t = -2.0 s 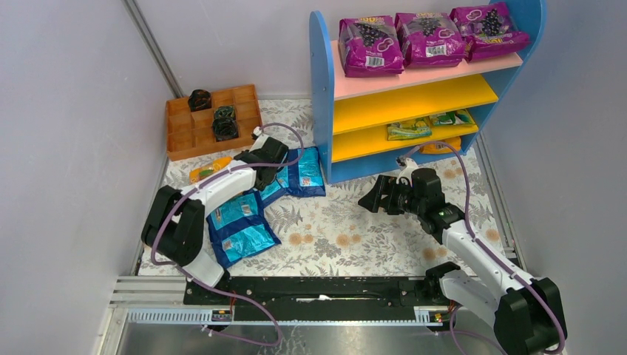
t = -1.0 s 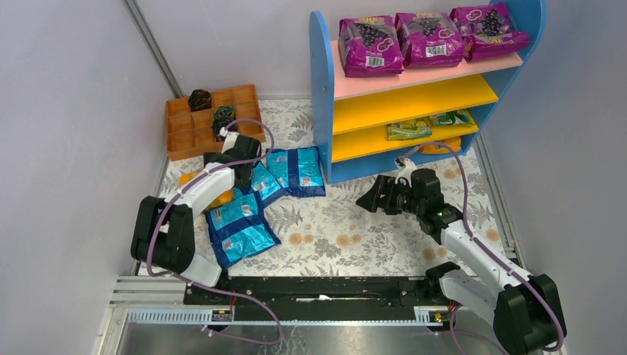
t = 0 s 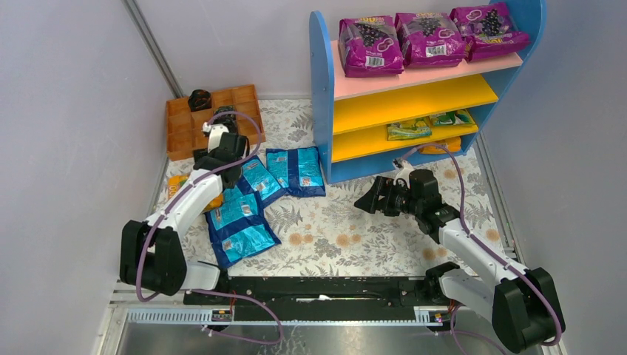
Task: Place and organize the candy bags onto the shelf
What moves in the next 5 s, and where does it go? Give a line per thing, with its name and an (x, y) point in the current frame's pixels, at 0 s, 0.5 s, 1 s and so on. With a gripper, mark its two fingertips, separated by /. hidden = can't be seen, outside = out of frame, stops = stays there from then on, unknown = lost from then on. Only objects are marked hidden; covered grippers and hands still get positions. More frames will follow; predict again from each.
orange candy bag: (195, 193) (195, 193) (194, 194) (213, 186) (277, 186) (312, 212) (322, 212) (325, 209) (333, 206) (375, 197) (388, 184)
robot's left gripper: (201, 177)/(223, 172) (200, 173)/(225, 167) (203, 178)/(213, 176) (210, 167)/(211, 166) (275, 168)/(275, 168) (318, 195)/(319, 195) (338, 196)/(338, 196) (333, 189)/(335, 189) (318, 174)/(345, 173) (269, 133)/(304, 137) (251, 142)/(287, 145)
robot's right gripper: (355, 204)/(371, 206) (353, 205)/(369, 206) (353, 205)/(369, 206) (352, 204)/(368, 206) (345, 208)/(361, 209) (326, 220)/(339, 217) (327, 219)/(349, 218) (323, 210)/(342, 211) (338, 210)/(347, 212) (383, 200)/(390, 204) (397, 174)/(399, 180)

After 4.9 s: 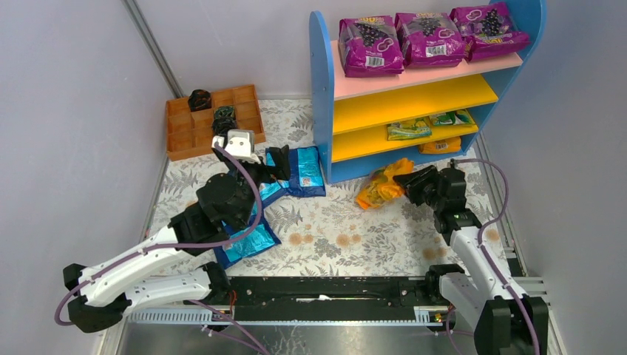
orange candy bag: (386, 184) (400, 185) (414, 189) (423, 192) (399, 187) (397, 186) (396, 185) (396, 182) (395, 179) (393, 168) (393, 156)
robot's left gripper: (251, 142)/(286, 144) (250, 142)/(286, 144) (256, 143)/(291, 148) (261, 145)/(296, 151) (265, 147)/(299, 154) stops
robot's right gripper: (395, 176)/(397, 182) (406, 158)/(405, 164) (418, 158)/(440, 174) (439, 182)/(458, 202) (392, 198)/(410, 214) (402, 201)/(414, 221) (405, 186)/(410, 204) (403, 176)/(406, 189) (406, 175)/(406, 180) (403, 163)/(401, 168) (403, 145)/(401, 151)

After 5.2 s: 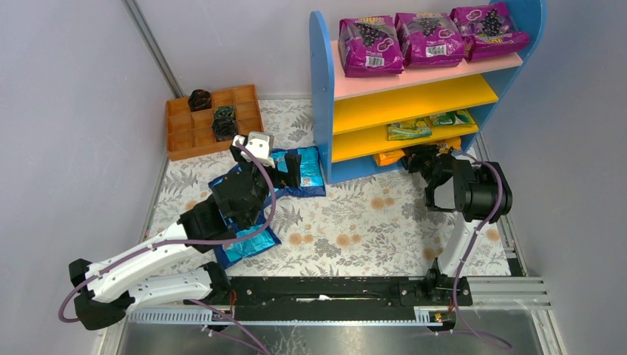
blue candy bag: (241, 228) (241, 228) (241, 228) (241, 228) (241, 228) (241, 228) (241, 228) (241, 228) (241, 229) (242, 232) (273, 232)
robot's left gripper: (266, 147)/(300, 154) (268, 148)/(302, 155) (269, 148)/(303, 155) (271, 148)/(305, 156) (271, 149)/(305, 156) (271, 148)/(305, 156) (271, 163)/(303, 166) (257, 220)/(278, 218) (258, 237)/(279, 239) (263, 234)/(267, 235) (294, 229)/(294, 229)
robot's right gripper: (400, 141)/(398, 147) (400, 142)/(399, 156) (397, 154)/(397, 163) (400, 160)/(400, 162) (407, 154)/(406, 160) (402, 162)/(408, 180) (363, 189)/(380, 199) (343, 194)/(362, 197) (339, 196)/(358, 199) stops

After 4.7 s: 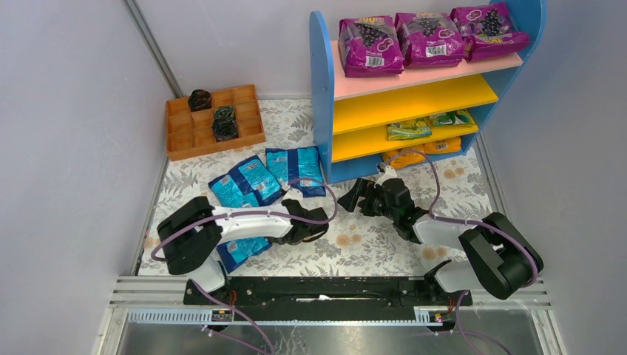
blue candy bag: (243, 233) (289, 231) (303, 231) (310, 234) (327, 233) (363, 215) (409, 175) (411, 154) (420, 139) (428, 129) (445, 111)
robot's left gripper: (268, 232)/(268, 232) (312, 230)/(312, 230) (324, 239)/(324, 239) (330, 243)/(330, 243) (325, 228)/(346, 249) (309, 154)/(341, 174) (273, 144)/(308, 156) (273, 144)/(308, 156) (276, 145)/(311, 158) stops
robot's right gripper: (339, 200)/(357, 203) (339, 199)/(358, 202) (322, 206)/(337, 213) (313, 225)/(324, 234) (327, 230)/(329, 233) (368, 212)/(372, 213) (404, 170)/(411, 170) (401, 142)/(406, 144) (432, 125)/(431, 129) (439, 114)/(438, 118) (455, 102)/(453, 107)

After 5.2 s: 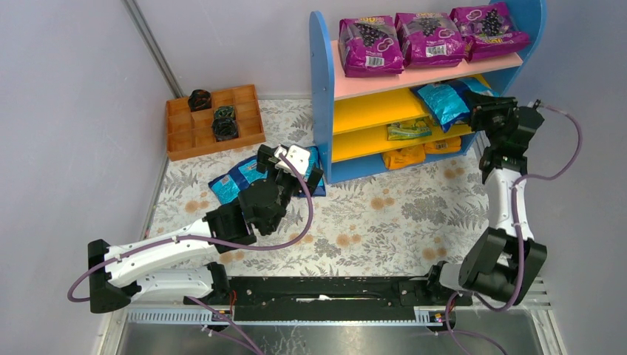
blue candy bag: (454, 102) (458, 101) (459, 98) (460, 91) stops
robot's left gripper: (281, 148)/(314, 162) (281, 149)/(314, 163) (281, 150)/(314, 164) (279, 149)/(313, 163) (279, 149)/(313, 163) (279, 148)/(313, 163) (282, 149)/(315, 163) (295, 159)/(325, 173) (244, 195)/(273, 192) (229, 226)/(244, 206) (245, 220)/(249, 213)
robot's right gripper: (466, 91)/(465, 96) (466, 91)/(471, 111) (466, 106)/(469, 114) (467, 96)/(468, 98) (470, 86)/(470, 87) (466, 87)/(468, 94) (453, 112)/(469, 131) (357, 195)/(375, 200) (346, 200)/(363, 202) stops

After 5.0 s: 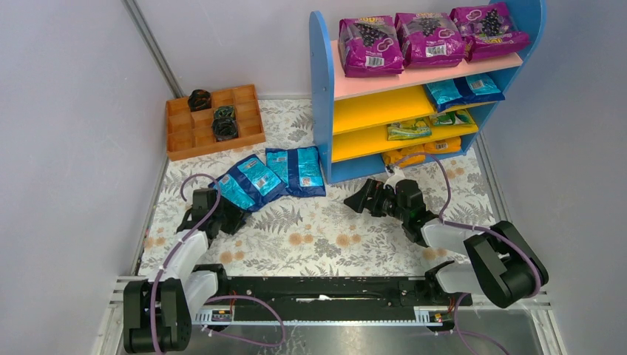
blue candy bag: (248, 186) (251, 186) (273, 202) (284, 219) (293, 228) (304, 232) (357, 218) (382, 176) (400, 138) (407, 126) (402, 115)
robot's left gripper: (245, 221)/(249, 213) (251, 213)/(251, 213) (289, 223)/(289, 223) (307, 235)/(307, 235) (318, 246)/(318, 246) (312, 215)/(329, 215) (279, 137)/(308, 143) (268, 130)/(301, 139) (253, 130)/(287, 137) (258, 131)/(291, 138) (259, 131)/(292, 139)
robot's right gripper: (345, 201)/(361, 203) (344, 202)/(361, 205) (323, 206)/(335, 214) (299, 217)/(310, 228) (298, 222)/(305, 230) (312, 228)/(313, 229) (356, 215)/(359, 216) (393, 173)/(397, 173) (393, 129)/(397, 131) (403, 122)/(404, 125) (410, 105)/(409, 109)

